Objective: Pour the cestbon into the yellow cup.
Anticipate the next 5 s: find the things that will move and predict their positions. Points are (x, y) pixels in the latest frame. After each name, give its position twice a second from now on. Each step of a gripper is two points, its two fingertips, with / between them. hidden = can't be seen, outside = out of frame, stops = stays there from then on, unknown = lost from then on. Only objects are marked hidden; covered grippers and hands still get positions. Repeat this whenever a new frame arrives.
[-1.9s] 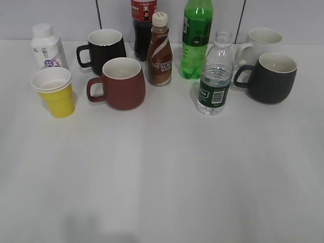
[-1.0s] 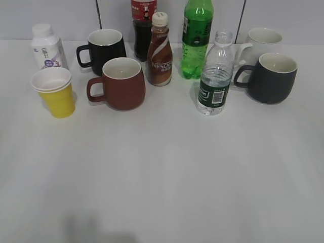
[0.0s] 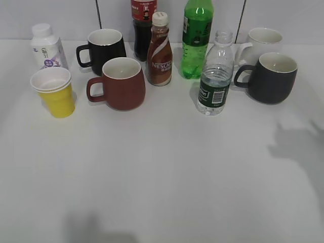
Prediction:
robot's left gripper: outside outside/(7, 58) (10, 109)/(26, 110) (32, 123)/(57, 126) (44, 106)/(71, 110) (50, 100)/(76, 104) (52, 92)/(76, 94) (55, 92)/(72, 94) stops
robot's right gripper: outside (298, 47)/outside (275, 45)/(303, 38) (277, 31)/(306, 24) (277, 30)/(306, 24) (277, 30)/(306, 24) (277, 30)/(306, 24) (263, 38)/(290, 28) (241, 78)/(265, 67) (215, 103)/(240, 90) (205, 90)/(229, 77)

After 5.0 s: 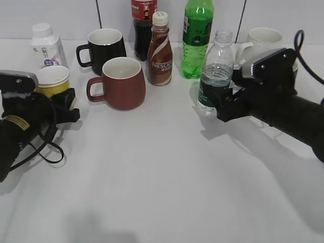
yellow paper cup: (54, 90) (54, 90) (54, 90) (47, 94) (63, 114) (91, 108) (121, 101) (151, 103) (163, 103) (164, 105) (166, 107)
clear water bottle with dark green label: (216, 76) (215, 75) (217, 73) (215, 72) (207, 65) (203, 64) (204, 66) (207, 66) (208, 64) (209, 61) (208, 58)
robot's left gripper: (56, 92)/(71, 93) (56, 92)/(71, 93) (56, 92)/(71, 93) (50, 94)/(65, 96) (72, 117)/(85, 125) (98, 107)/(109, 117) (135, 92)/(145, 103) (159, 101)/(169, 113) (168, 104)/(178, 116) (168, 104)/(178, 117) (170, 105)/(180, 118)
robot's right gripper: (206, 89)/(230, 77) (197, 86)/(219, 75) (196, 83)/(212, 75) (195, 84)/(211, 73) (189, 78)/(203, 62) (184, 79)/(195, 59) (185, 80)/(193, 58) (191, 74)/(198, 51) (198, 69)/(203, 46) (199, 65)/(203, 42) (198, 61)/(202, 38)

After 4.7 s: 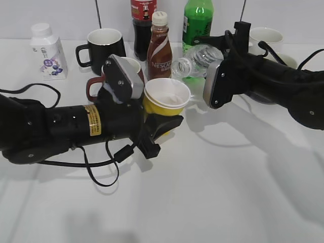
yellow paper cup: (165, 107) (166, 107) (167, 108) (168, 108) (168, 108) (168, 108) (168, 106) (167, 103) (148, 94) (128, 85) (101, 74)
clear water bottle with dark green label: (209, 60) (207, 58) (206, 56) (206, 52) (206, 51) (206, 49) (208, 51) (213, 54) (216, 50) (217, 46) (220, 45)
robot's left gripper: (169, 107)/(178, 120) (170, 105)/(180, 118) (170, 107)/(180, 119) (171, 109)/(181, 122) (172, 108)/(181, 122) (172, 108)/(181, 122) (173, 107)/(182, 120) (172, 103)/(181, 116) (168, 100)/(177, 112) (151, 89)/(162, 99) (106, 75)/(118, 82)
robot's right gripper: (198, 63)/(202, 40) (198, 59)/(201, 36) (198, 56)/(201, 33) (199, 50)/(201, 27) (200, 48)/(201, 26) (200, 46)/(201, 23) (200, 48)/(204, 24) (197, 59)/(208, 36) (196, 66)/(211, 49) (196, 60)/(213, 47) (199, 55)/(217, 46)

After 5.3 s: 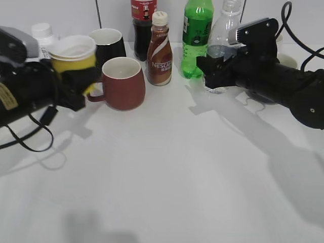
yellow paper cup: (74, 64) (61, 68) (49, 71) (54, 75) (59, 78) (62, 80) stops
clear water bottle with dark green label: (223, 49) (222, 54) (222, 60) (222, 60) (222, 59) (222, 59) (222, 59) (221, 60) (220, 65) (219, 68) (219, 68)
robot's left gripper: (82, 65)/(94, 71) (50, 55)/(64, 59) (55, 73)/(69, 76) (64, 72)/(76, 75) (67, 81)/(79, 84) (68, 82)/(84, 86) (66, 85)/(85, 91) (50, 96)/(72, 101) (37, 99)/(60, 103) (21, 94)/(47, 99) (14, 84)/(40, 88)
robot's right gripper: (201, 61)/(219, 54) (201, 70)/(218, 63) (201, 71)/(218, 64) (201, 71)/(218, 64) (201, 70)/(218, 63) (201, 70)/(218, 63) (201, 70)/(218, 63) (200, 71)/(218, 64) (199, 77)/(216, 71) (196, 78)/(218, 70) (206, 93)/(230, 85)

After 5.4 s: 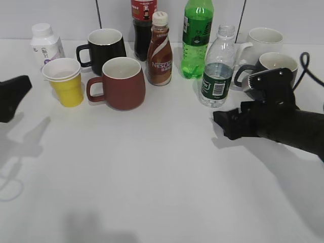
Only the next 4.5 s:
robot's left gripper: outside/(25, 82) outside/(5, 62) outside outside outside outside outside outside stops
robot's right gripper: (217, 116)/(240, 108) (252, 127)/(280, 120) (317, 162)/outside outside outside outside outside outside stops

